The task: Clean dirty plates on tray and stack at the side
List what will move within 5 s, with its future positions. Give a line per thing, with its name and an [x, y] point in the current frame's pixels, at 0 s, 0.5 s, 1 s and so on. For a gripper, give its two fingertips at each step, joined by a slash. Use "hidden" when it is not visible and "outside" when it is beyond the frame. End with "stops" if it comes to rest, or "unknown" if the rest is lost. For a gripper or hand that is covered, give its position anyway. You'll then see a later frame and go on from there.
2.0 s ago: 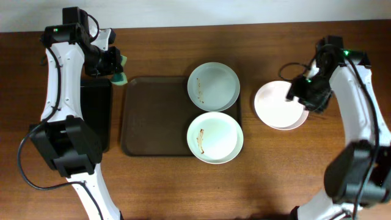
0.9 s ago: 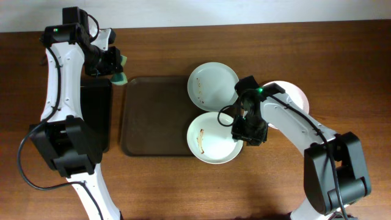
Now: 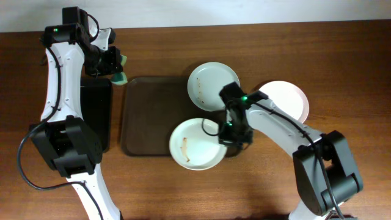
green sponge: [119, 70] [119, 72] [120, 74] [126, 82] [148, 100] [151, 116] [153, 114] [150, 114] [145, 122] [158, 124] [159, 123]
white plate: [198, 144] [179, 132] [164, 123] [164, 122] [163, 119] [163, 118] [162, 118] [161, 120] [160, 122] [164, 122] [163, 121]
robot's left gripper: [121, 69]/[121, 69] [121, 70]/[121, 70] [122, 73]/[122, 73] [125, 78]/[125, 78] [147, 100]/[147, 100] [155, 113]/[155, 113] [156, 120]/[156, 120] [154, 104]/[154, 104] [144, 123]/[144, 123] [164, 124]/[164, 124] [160, 120]/[160, 120]
robot's right gripper: [225, 145]/[225, 145] [194, 128]/[194, 128] [186, 126]/[195, 127] [190, 118]/[191, 118] [189, 118]/[190, 118] [189, 119]/[189, 119] [189, 119]/[189, 119] [188, 119]/[189, 119] [186, 121]/[186, 121] [189, 119]/[189, 119] [188, 118]/[188, 118]

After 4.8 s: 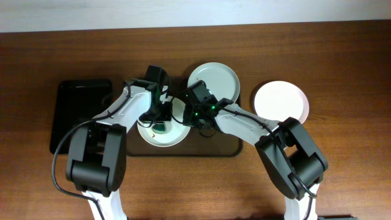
green sponge: [161, 124] [156, 122] [153, 117] [154, 114] [153, 121] [156, 129] [153, 112] [156, 108] [160, 109] [159, 109] [155, 108]
white plate: [164, 122] [163, 120] [162, 118] [160, 116] [159, 117] [160, 117] stops
robot's left gripper: [162, 124]/[162, 124] [153, 128]/[153, 128] [146, 115]/[146, 115] [139, 120]/[139, 120] [155, 122]/[155, 122] [160, 136]/[160, 136] [149, 113]/[149, 113] [135, 125]/[135, 125] [157, 120]/[157, 120] [145, 113]/[145, 113] [157, 121]/[157, 121]

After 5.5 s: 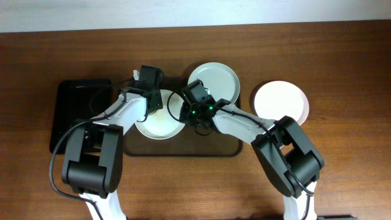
green sponge: [152, 107] [146, 115] [132, 96] [130, 90] [131, 90] [132, 90] [133, 90] [148, 90] [161, 100] [167, 107] [167, 107]
white plate: [160, 114] [160, 114] [166, 119] [169, 110] [170, 97] [173, 87] [178, 91] [174, 95] [174, 91] stops
robot's left gripper: [147, 106]/[147, 106] [145, 117]/[145, 117] [133, 86]/[133, 86] [132, 85]/[132, 85] [132, 85]/[132, 85] [132, 85]/[132, 85] [132, 85]/[132, 85] [145, 84]/[145, 84] [162, 98]/[162, 98] [163, 104]/[163, 104] [165, 107]/[165, 107]
robot's right gripper: [186, 116]/[186, 116] [186, 116]/[186, 117] [191, 121]/[191, 121] [198, 104]/[198, 104] [199, 95]/[199, 95] [191, 93]/[191, 93] [196, 100]/[196, 100] [199, 99]/[199, 99] [197, 95]/[197, 95] stops

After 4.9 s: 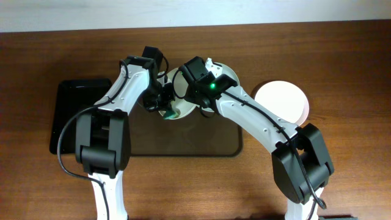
green sponge: [171, 111] [158, 93] [146, 80] [137, 85] stops
white plate: [178, 93] [176, 90] [178, 96] [179, 98] [201, 122] [205, 133] [206, 134] [204, 133] [199, 129] [188, 111] [189, 100]
robot's left gripper: [171, 109]/[171, 109] [154, 91]/[154, 91] [139, 75]/[139, 75] [135, 79]/[135, 79] stops
robot's right gripper: [199, 94]/[199, 94] [197, 97]/[197, 97] [202, 101]/[202, 101] [198, 98]/[198, 98] [197, 93]/[197, 93] [195, 100]/[209, 96] [232, 125]/[247, 129] [226, 140]/[234, 143] [225, 137]/[225, 137] [215, 114]/[215, 114] [215, 102]/[215, 102]

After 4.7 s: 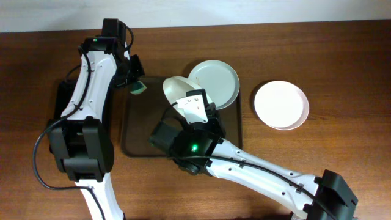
white plate: [188, 100] [190, 101] [234, 87] [272, 86] [280, 101] stops
pale blue plate: [213, 85] [213, 85] [213, 85] [213, 85] [213, 85] [213, 85] [213, 85] [206, 93] [175, 117] stops
robot's right gripper: [213, 105]/[214, 105] [215, 103]/[215, 103] [229, 99]/[229, 99] [316, 97]/[316, 97] [307, 113]/[307, 113] [261, 80]/[273, 86] [231, 100]/[235, 102] [215, 115]/[220, 117] [194, 116]/[205, 116] [190, 100]/[206, 94] [189, 104]/[190, 104]

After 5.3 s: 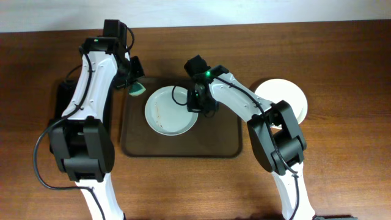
green sponge: [136, 87] [155, 105] [160, 106] [158, 104] [158, 102] [161, 105] [170, 115] [156, 104] [169, 114] [166, 107] [164, 99]
robot's left gripper: [135, 81]/[135, 81] [159, 102]/[159, 102] [160, 95]/[160, 95] [167, 121]/[167, 121] [160, 94]/[160, 94] [160, 110]/[160, 110] [178, 109]/[178, 109] [154, 100]/[154, 100] [173, 113]/[173, 113] [157, 97]/[157, 97] [170, 110]/[170, 110]

